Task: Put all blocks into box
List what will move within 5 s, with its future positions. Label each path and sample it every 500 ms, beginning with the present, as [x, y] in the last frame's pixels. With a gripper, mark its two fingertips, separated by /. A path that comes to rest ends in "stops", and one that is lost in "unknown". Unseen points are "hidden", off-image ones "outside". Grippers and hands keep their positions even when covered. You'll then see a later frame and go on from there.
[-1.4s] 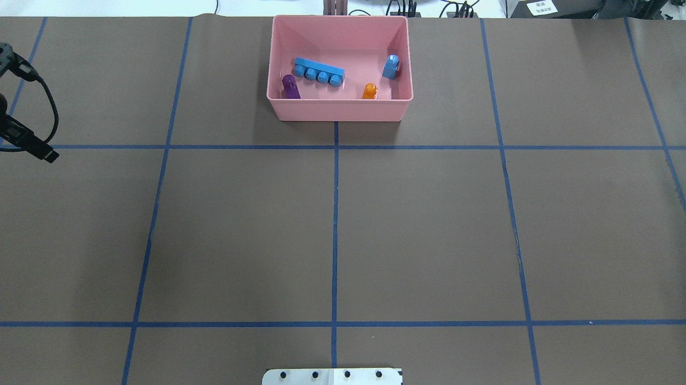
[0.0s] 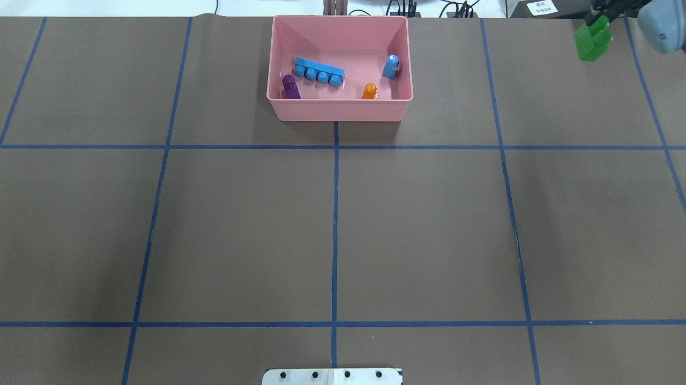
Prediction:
green block: [593, 40] [498, 40] [402, 41] [351, 50] [316, 62] [316, 91] stops
robot's right gripper: [586, 22]/[600, 23] [476, 19]/[490, 21] [390, 20]/[404, 23] [337, 32]/[350, 35] [315, 45]/[330, 49] [310, 35]/[349, 46] [361, 5]/[404, 8] outside [621, 54]/[661, 46] outside outside

